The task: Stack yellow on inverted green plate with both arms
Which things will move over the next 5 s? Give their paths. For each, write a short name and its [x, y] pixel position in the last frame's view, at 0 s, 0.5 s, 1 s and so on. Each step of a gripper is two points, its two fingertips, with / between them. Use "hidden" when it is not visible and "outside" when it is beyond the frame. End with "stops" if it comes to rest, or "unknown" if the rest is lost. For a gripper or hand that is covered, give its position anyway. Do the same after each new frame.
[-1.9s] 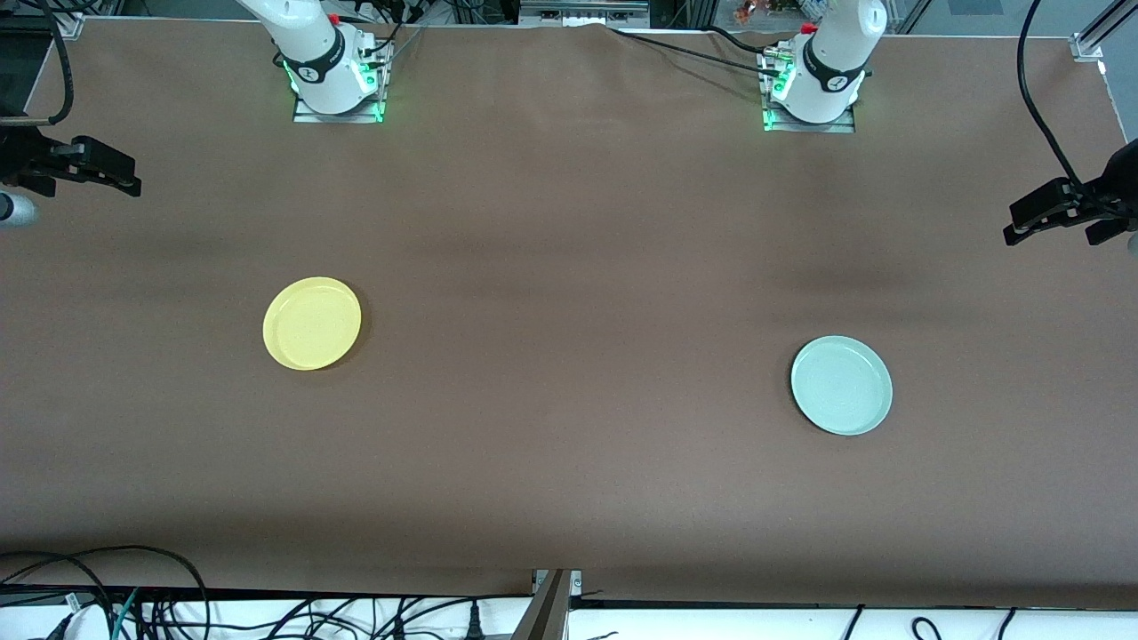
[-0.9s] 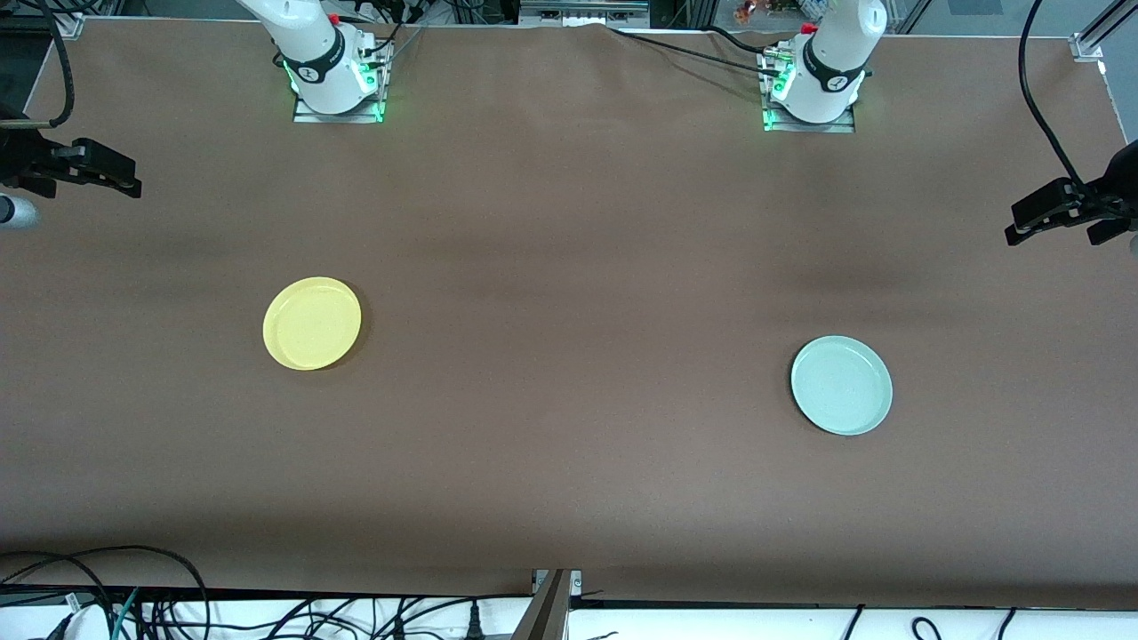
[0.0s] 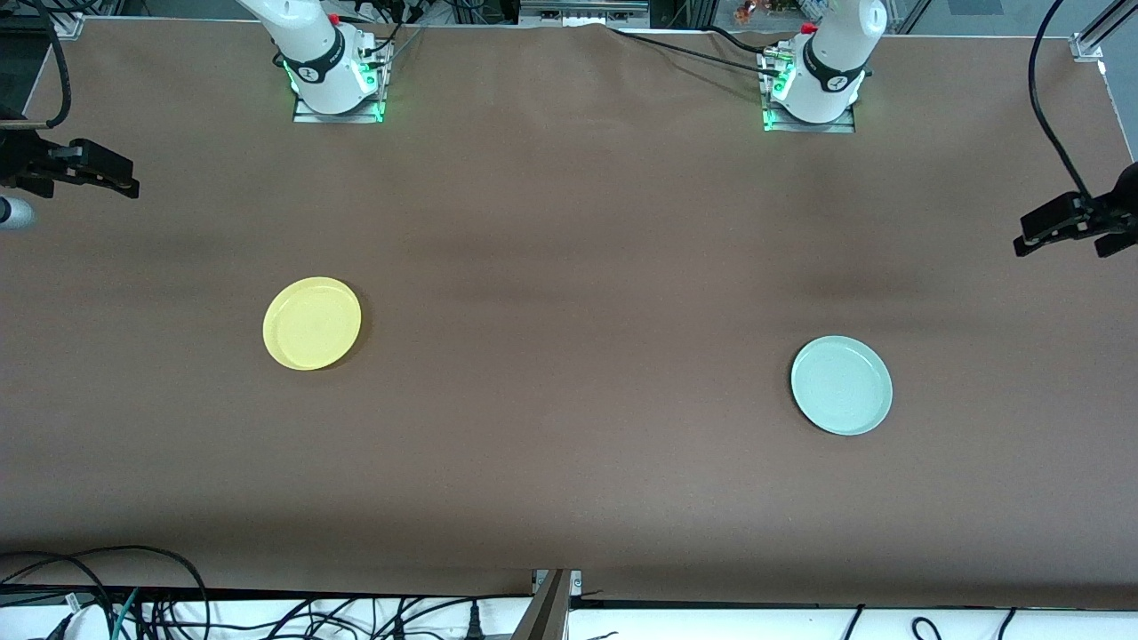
pale green plate: [841, 384] [841, 384] [841, 384] [841, 384] [838, 383] [835, 383] [832, 382] [827, 400] [773, 401] [705, 388] [667, 358]
robot's left gripper: [1019, 248]/[1095, 248] [977, 296]/[1044, 296] [928, 334]/[987, 333] [889, 371]/[936, 366] [864, 367]/[908, 363] [867, 367]/[889, 365] [880, 381]/[881, 381] [887, 405]/[889, 405] [831, 411]/[833, 412] [753, 394]/[755, 394] [690, 352]/[692, 352]
robot's right gripper: [55, 190]/[132, 191] [55, 191]/[133, 191] [54, 191]/[132, 192] [54, 192]/[132, 193] [51, 199]/[128, 201] [54, 203]/[130, 205] [60, 210]/[135, 212] [60, 215]/[134, 217] [59, 215]/[133, 218] [71, 235]/[142, 238] [107, 289]/[169, 292]

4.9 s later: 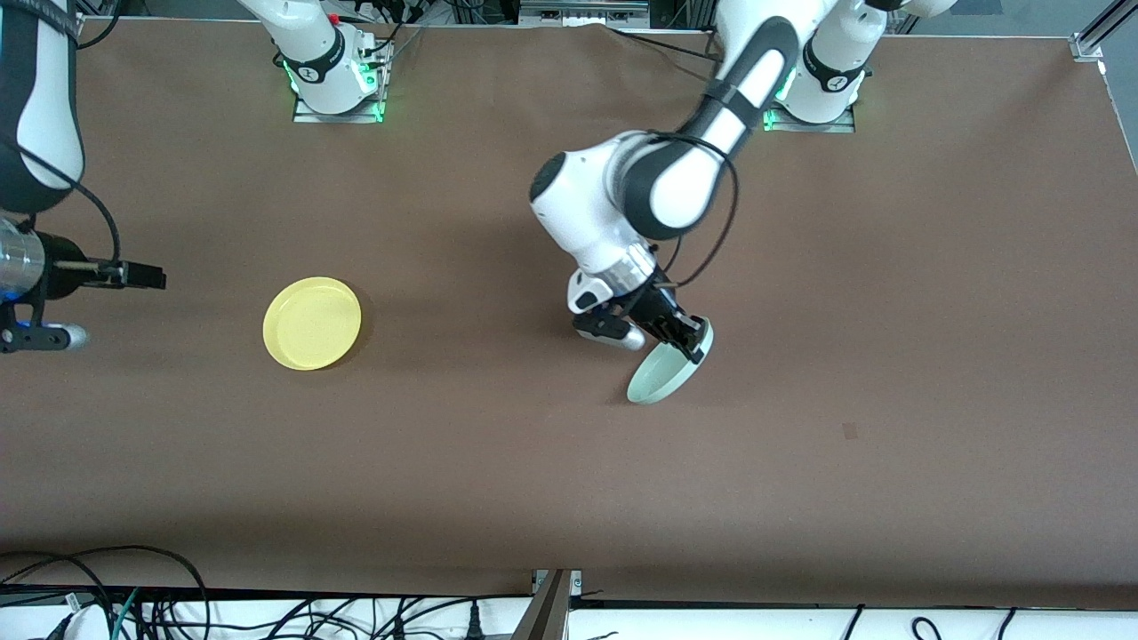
yellow plate: [311, 324] [311, 324] [311, 324] [311, 324] [311, 324] [311, 324] [311, 324] [322, 321] [323, 320] [350, 314] [378, 307]
pale green plate: [670, 361] [652, 345] [634, 329] [626, 324] [617, 319] [602, 306] [586, 293] [580, 298] stops
robot's left gripper: [698, 357]/[699, 358] [659, 326]/[660, 326] [636, 311]/[636, 310] [627, 308]/[628, 308] [614, 290]/[614, 289] [593, 272]/[595, 267] [570, 260]/[584, 243] [532, 258]/[563, 245] [503, 272]/[544, 263] [498, 295]/[547, 282] [576, 318]/[633, 298]
robot's right gripper: [95, 278]/[160, 282] [177, 331]/[225, 336] [216, 333]/[258, 339] [224, 328]/[266, 332] [233, 320]/[275, 321] [251, 320]/[289, 319] [262, 320]/[286, 319] [277, 318]/[278, 318] [275, 319]/[275, 319] [264, 322]/[265, 321] [317, 316]/[318, 315]

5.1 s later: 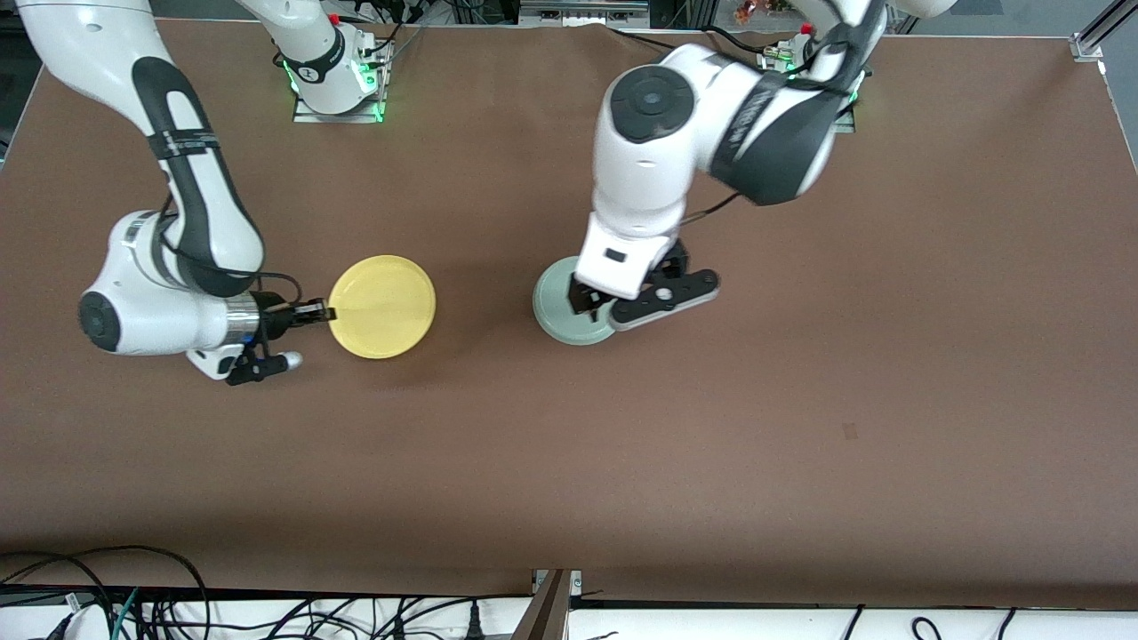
yellow plate: [382, 306] [461, 309] [544, 309] [570, 299] [584, 293] [581, 293] stops
robot's left gripper: [591, 314]/[649, 294] [794, 312]/[866, 306] [907, 303]/[984, 303] [942, 262]/[1015, 263] [936, 207]/[1002, 209] [945, 246]/[1015, 249] [963, 245]/[1039, 249] [962, 239]/[1036, 241] [962, 241]/[1038, 244] [960, 254]/[1036, 257] [957, 254]/[1033, 258]
robot's right gripper: [328, 315]/[328, 315] [416, 314]/[416, 314] [492, 307]/[493, 307] [531, 293]/[531, 293] [535, 291]/[536, 291] [532, 290]/[533, 290] [531, 287]/[532, 287] [530, 284]/[531, 284] [530, 283]/[532, 283] [503, 287]/[533, 288] [368, 307]/[425, 307]

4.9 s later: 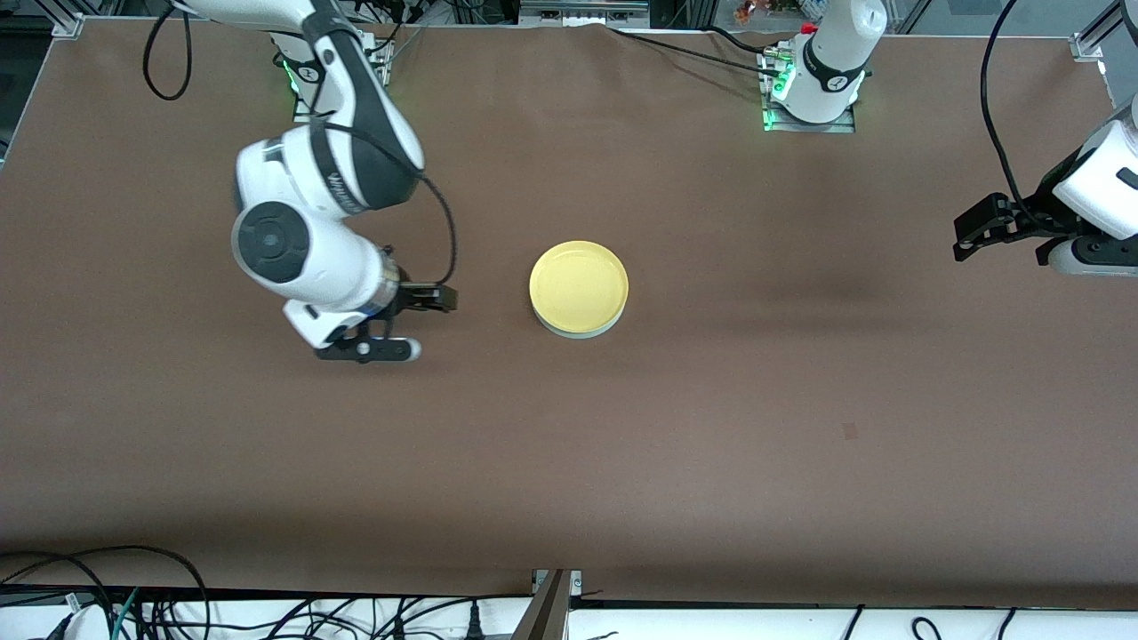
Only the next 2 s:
robot's right gripper: [391, 306]/[447, 307] [242, 306]/[305, 298] [158, 266]/[222, 259] [62, 205]/[139, 196] [57, 188]/[132, 178]

